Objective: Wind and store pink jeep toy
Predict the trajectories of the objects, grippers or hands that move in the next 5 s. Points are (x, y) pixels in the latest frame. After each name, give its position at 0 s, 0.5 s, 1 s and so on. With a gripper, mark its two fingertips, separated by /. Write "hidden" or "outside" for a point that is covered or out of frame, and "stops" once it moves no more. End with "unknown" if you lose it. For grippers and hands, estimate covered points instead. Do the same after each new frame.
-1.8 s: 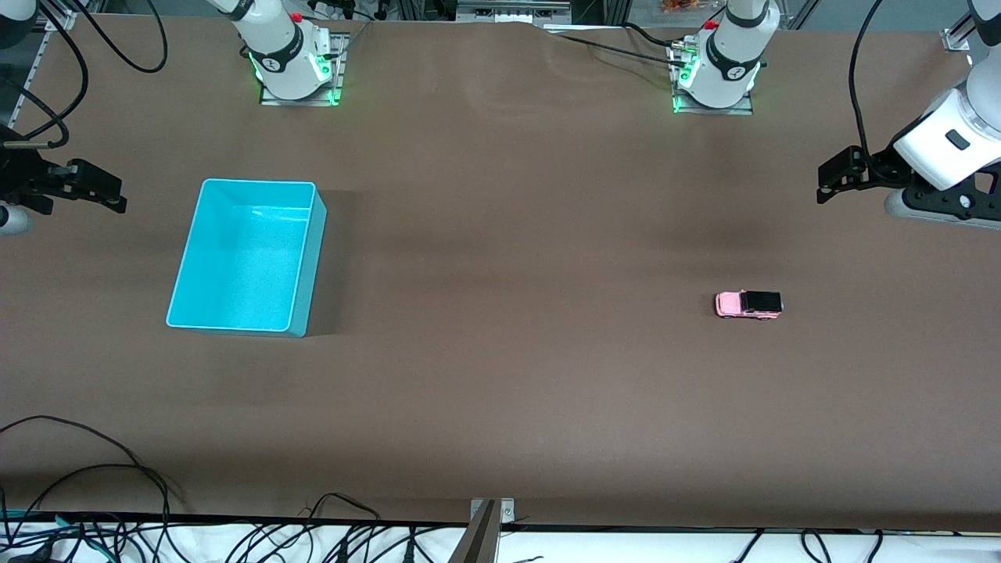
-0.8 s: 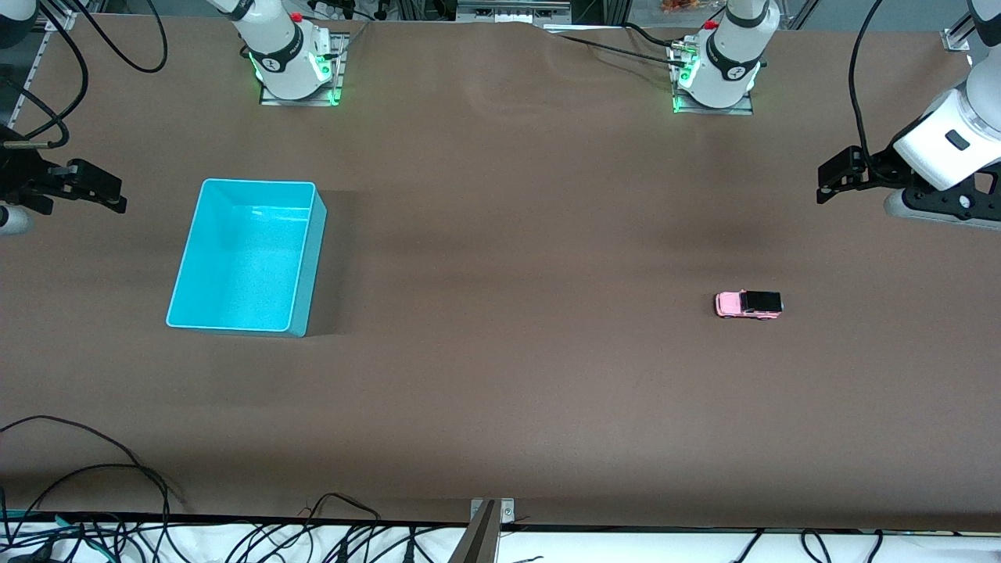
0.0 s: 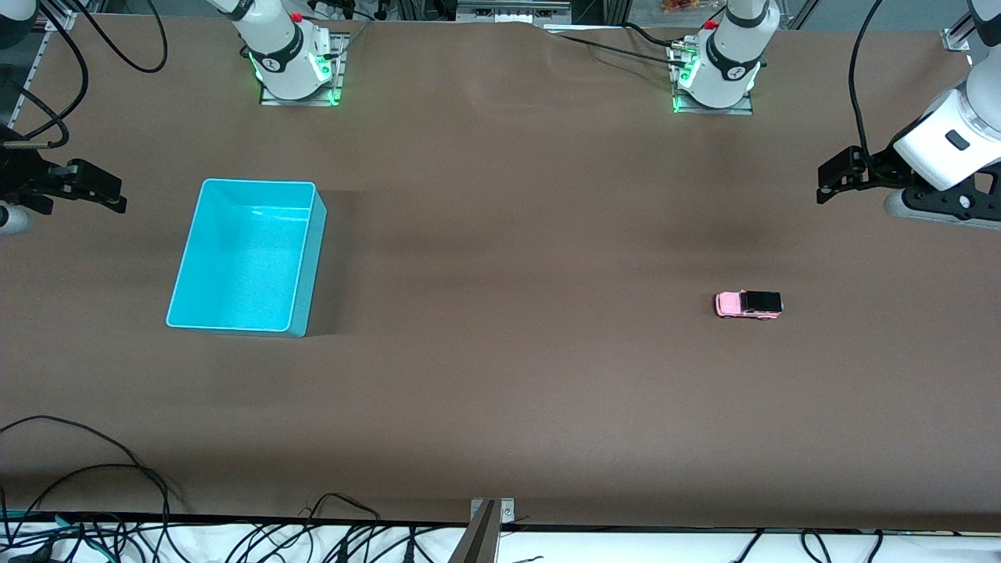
robot's left gripper: (821, 197)/(884, 206) (822, 197)/(884, 206) (822, 197)/(884, 206) (822, 197)/(885, 206) (821, 200)/(883, 208) (822, 204)/(883, 212) (818, 208)/(879, 216) (806, 217)/(864, 231) (805, 217)/(852, 253) (791, 240)/(812, 286) (782, 261)/(796, 306)

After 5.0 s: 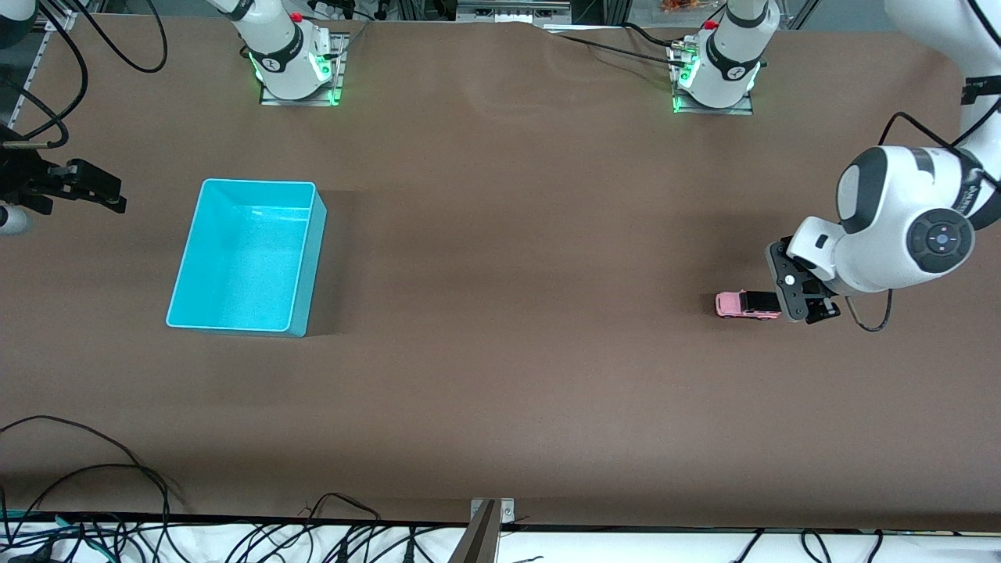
pink toy jeep: (749, 305) (749, 305) (749, 305) (754, 306) (759, 308) (765, 310) (826, 310) (831, 310) stops
robot's left gripper: (782, 261)/(796, 306) (762, 276)/(770, 317) (765, 283)/(769, 323) (759, 295)/(761, 322) (758, 299)/(759, 319) (778, 299)/(780, 319) (841, 300)/(844, 320) (845, 300)/(848, 320) (848, 300)/(851, 320) (854, 299)/(857, 319) (852, 279)/(856, 317)

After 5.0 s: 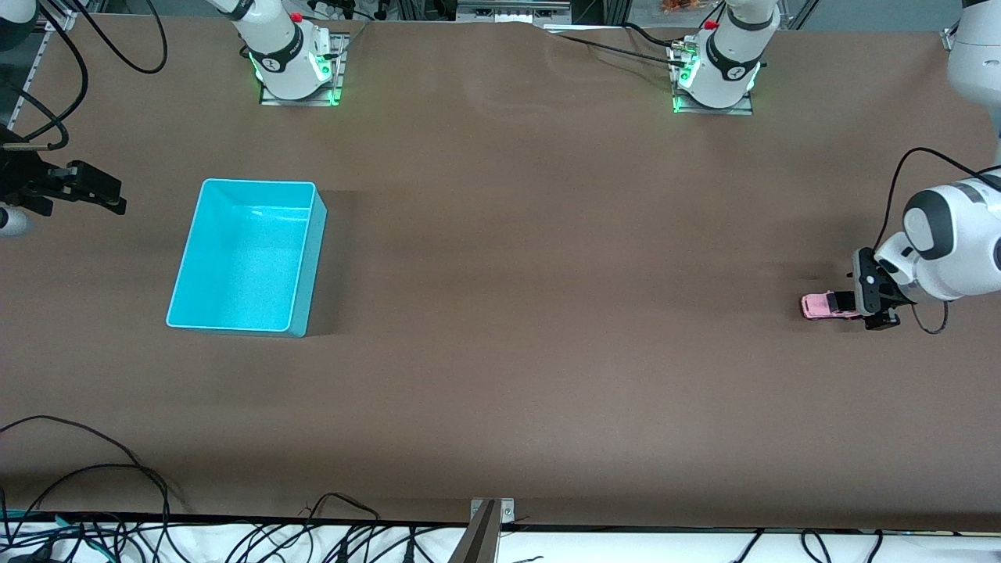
pink toy jeep: (834, 305) (799, 306) (733, 307) (636, 309) (521, 311) (406, 313) (346, 314) (336, 314) stops
robot's left gripper: (852, 279)/(856, 317) (867, 283)/(871, 327) (861, 284)/(867, 330) (857, 283)/(864, 332) (859, 283)/(872, 333) (846, 283)/(870, 333) (846, 281)/(882, 327) (832, 274)/(883, 309) (816, 245)/(873, 266) (810, 209)/(872, 227) (816, 193)/(877, 205)
robot's right gripper: (53, 209)/(120, 207) (53, 209)/(120, 207) (53, 209)/(120, 207) (53, 209)/(120, 207) (53, 209)/(120, 207) (52, 209)/(119, 207) (54, 209)/(121, 207) (112, 233)/(172, 212) (196, 283)/(232, 239) (284, 327)/(297, 280) (326, 334)/(331, 291)

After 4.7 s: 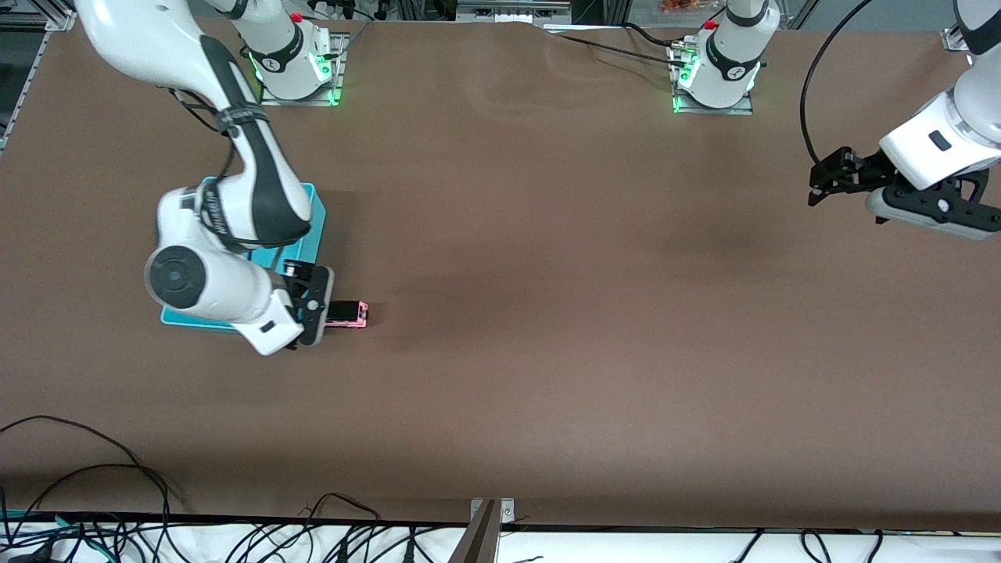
pink toy jeep: (336, 314) (336, 314) (336, 314) (316, 307) (264, 287) (242, 260) (246, 237) (257, 229) (262, 233) stops
robot's right gripper: (304, 331)/(315, 285) (329, 334)/(332, 292) (334, 325)/(336, 295) (327, 325)/(329, 302) (262, 303)/(266, 277) (222, 272)/(224, 247) (244, 243)/(245, 221) (253, 237)/(255, 216) (248, 250)/(253, 214) (200, 276)/(217, 231) (144, 283)/(188, 247)

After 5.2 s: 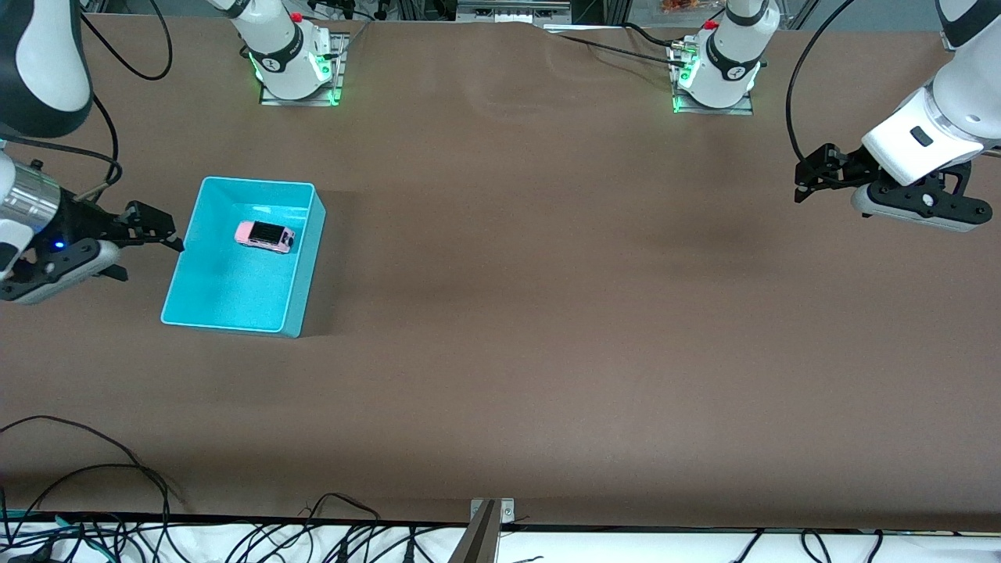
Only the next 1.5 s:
robot's right gripper: (126, 273)/(178, 246) (50, 250)/(118, 239) (26, 190)/(96, 187) (45, 167)/(110, 165)

